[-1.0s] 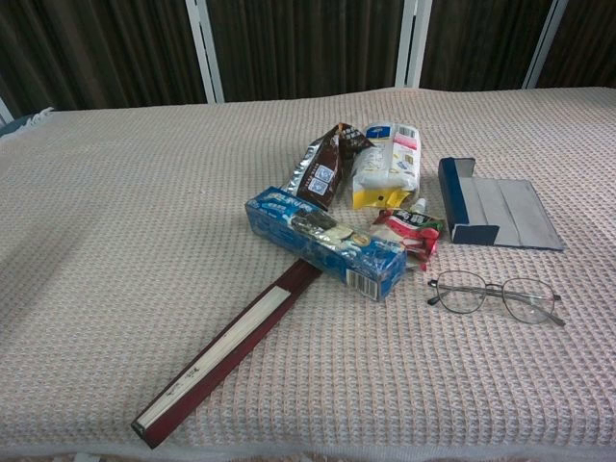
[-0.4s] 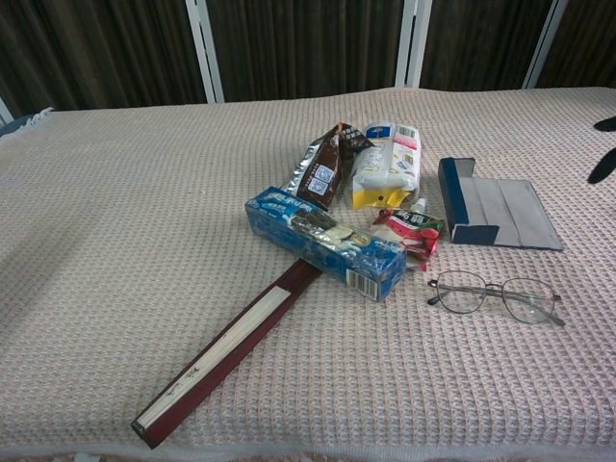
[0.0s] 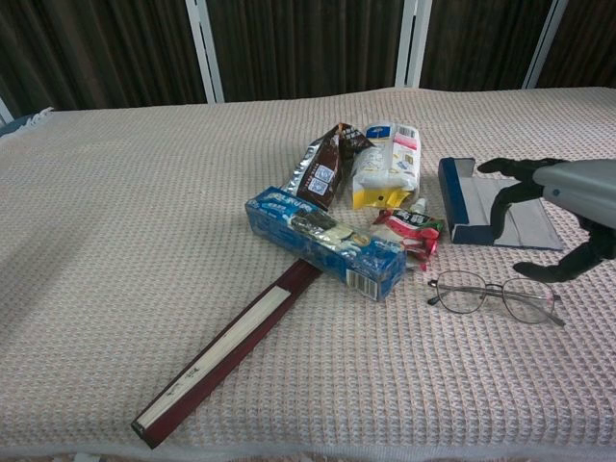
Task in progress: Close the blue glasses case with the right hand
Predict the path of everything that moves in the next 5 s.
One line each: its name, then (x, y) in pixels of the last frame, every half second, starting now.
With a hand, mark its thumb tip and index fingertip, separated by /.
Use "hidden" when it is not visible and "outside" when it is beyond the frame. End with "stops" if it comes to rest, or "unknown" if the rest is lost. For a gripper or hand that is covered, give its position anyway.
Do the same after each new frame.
wire-frame eyeglasses: (496, 296) (496, 296) (496, 296) (498, 290) (516, 244) (546, 188) (523, 182) (492, 193) (474, 201) stops
grey robot hand: (515, 268)/(496, 237) (495, 289)/(488, 275) (499, 290)/(496, 282) (497, 285)/(500, 281) (515, 240)/(520, 236) (548, 181)/(552, 175) (530, 174)/(532, 169) (497, 188)/(498, 183) (483, 197)/(470, 187) (494, 197)/(454, 172) (533, 204)/(487, 171)

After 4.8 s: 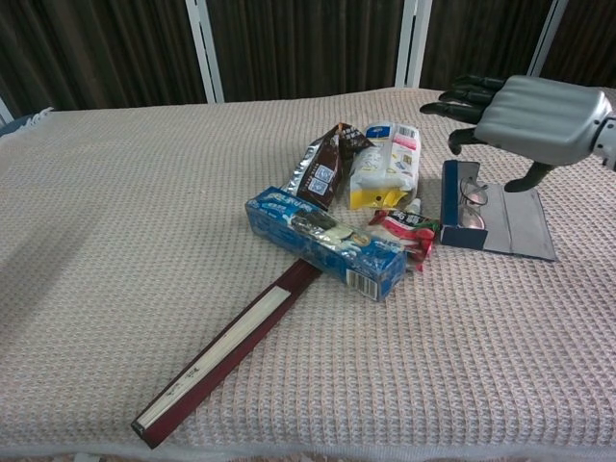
wire-frame eyeglasses: (472, 205) (472, 205) (472, 205) (464, 203) (454, 200) (440, 197) (441, 198) (481, 212) (508, 226) (503, 230) hidden
blue glasses case: (491, 214) (491, 214) (491, 214) (483, 210) (473, 207) (456, 202) (456, 202) (502, 213) (524, 225) (508, 228) (496, 223)
blue Oreo box: (325, 243) (325, 243) (325, 243) (325, 244) (322, 245) (314, 247) stops
red jelly pouch: (402, 237) (402, 237) (402, 237) (396, 236) (389, 236) (379, 236) stops
brown snack bag: (325, 166) (325, 166) (325, 166) (324, 164) (322, 163) (314, 161) stops
grey robot hand: (505, 189)/(456, 153) (576, 227)/(534, 197) (553, 243)/(523, 223) (543, 236)/(518, 218) (528, 225)/(511, 212) (503, 207)/(495, 202) (501, 204)/(492, 198) (562, 212)/(551, 205) (579, 221)/(571, 214) (536, 220)/(532, 212) (492, 203)/(475, 193)

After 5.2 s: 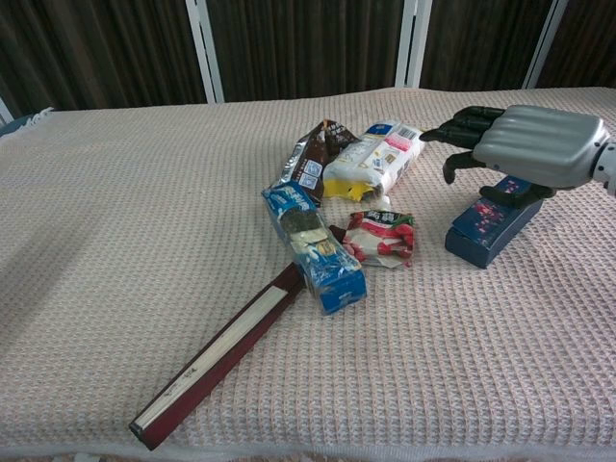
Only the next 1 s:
grey robot hand: (480, 191)/(449, 182) (500, 176)/(443, 121) outside

